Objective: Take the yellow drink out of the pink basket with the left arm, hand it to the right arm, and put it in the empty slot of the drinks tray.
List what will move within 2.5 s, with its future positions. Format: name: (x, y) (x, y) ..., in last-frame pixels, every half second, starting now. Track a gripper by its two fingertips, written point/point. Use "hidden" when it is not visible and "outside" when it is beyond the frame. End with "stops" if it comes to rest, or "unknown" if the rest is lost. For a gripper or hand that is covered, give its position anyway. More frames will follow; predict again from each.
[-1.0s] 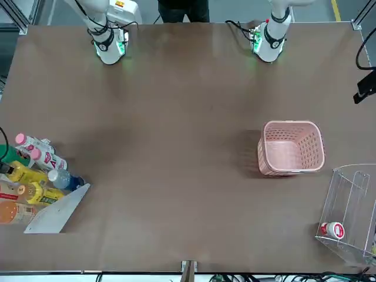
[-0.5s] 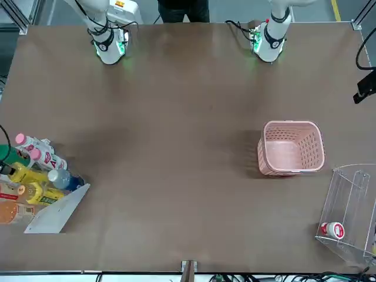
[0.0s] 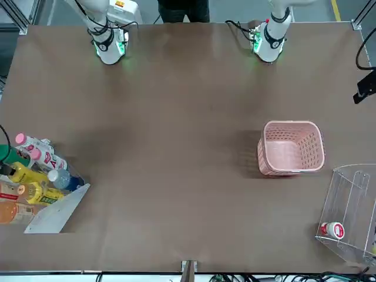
left gripper: (15, 170)/(12, 176) (13, 172)/(10, 177) (20, 136)/(17, 142) (26, 116)/(23, 122) (29, 118)/(26, 124) (31, 118)/(28, 124)

